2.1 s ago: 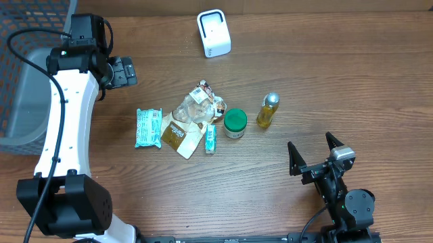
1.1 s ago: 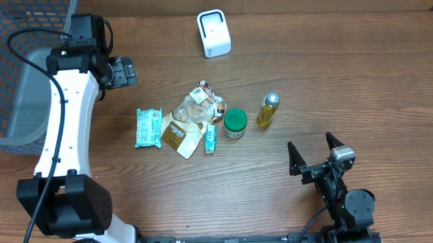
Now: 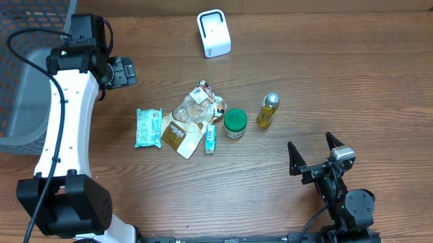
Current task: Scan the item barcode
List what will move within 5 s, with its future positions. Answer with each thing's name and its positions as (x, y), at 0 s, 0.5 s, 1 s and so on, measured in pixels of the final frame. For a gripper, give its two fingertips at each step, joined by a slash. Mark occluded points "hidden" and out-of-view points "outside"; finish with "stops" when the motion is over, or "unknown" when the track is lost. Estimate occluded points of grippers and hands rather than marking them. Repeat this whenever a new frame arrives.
robot's right gripper: (292, 143)/(326, 134) (292, 143)/(326, 134) (294, 142)/(329, 134) (294, 142)/(329, 133) (287, 147)/(320, 133) (300, 144)/(339, 125) (299, 135)/(338, 113) (292, 128)/(327, 105) (283, 106)/(315, 98) (270, 100)/(300, 99) (268, 101)/(298, 101)

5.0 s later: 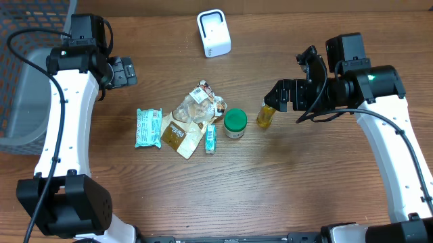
robot's right gripper: (268, 101)/(298, 101) (268, 101)/(298, 101) (268, 101)/(298, 101) (268, 101)/(298, 101) (268, 101)/(298, 101) (280, 93)/(313, 99) (281, 92)/(316, 103) (263, 94)/(298, 102) (258, 94)/(292, 101) (259, 92)/(293, 99) (259, 91)/(292, 98)

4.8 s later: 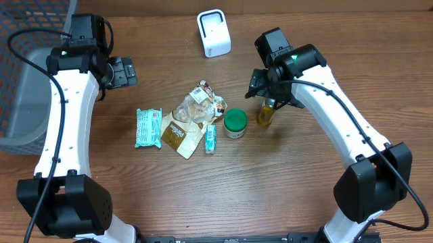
robot's right gripper: (259, 91)/(292, 98) (258, 89)/(291, 97) (258, 88)/(292, 96) (262, 89)/(291, 96) (263, 89)/(290, 95) (263, 97)/(290, 103) (262, 100)/(287, 106) (261, 98)/(285, 104) (259, 99)/(286, 105) stops

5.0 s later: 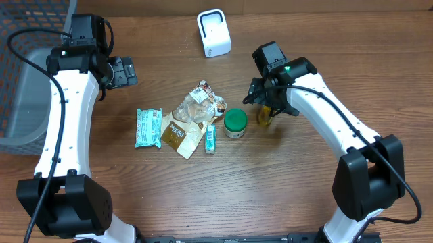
yellow liquid bottle with silver cap: (268, 111) (267, 111) (266, 112) (268, 113) (272, 112) (252, 127) (241, 145) (231, 151) stops
robot's right gripper: (257, 99)/(287, 107) (262, 102)/(282, 107) (264, 103)/(277, 107) (268, 105)/(279, 107) (277, 99)/(288, 102) (256, 114)/(264, 116) (245, 136)/(251, 137) (237, 142)/(243, 142) stops

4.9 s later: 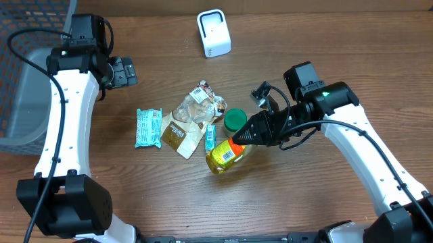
yellow liquid bottle with silver cap: (230, 152) (231, 156) (226, 124) (221, 93) (216, 65) (211, 43) (206, 22) (217, 11) (210, 14) (210, 18) (279, 61)
robot's right gripper: (237, 142)/(243, 142) (237, 145)/(243, 146) (235, 141)/(240, 141) (223, 92)/(228, 91) (222, 54)/(233, 51) (207, 40)/(215, 32) (204, 29)/(208, 20) (213, 21)/(219, 12) (210, 26)/(216, 18) (212, 23)/(221, 16) (282, 59)/(293, 59)

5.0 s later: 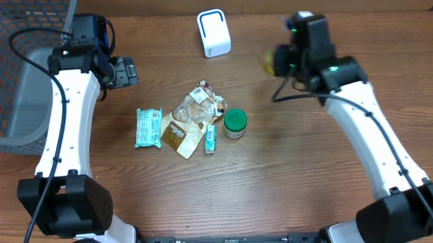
yellow liquid bottle with silver cap: (279, 61) (322, 105) (329, 119) stops
robot's right gripper: (282, 59)/(293, 59) (331, 98)/(341, 102) (328, 110)/(341, 116) (320, 98)/(350, 113) (324, 80)/(355, 93) (291, 75)/(320, 80) (254, 92)/(284, 96) (268, 103)/(280, 105) (293, 112)/(305, 114) (303, 113)/(315, 115) (308, 115)/(319, 116)

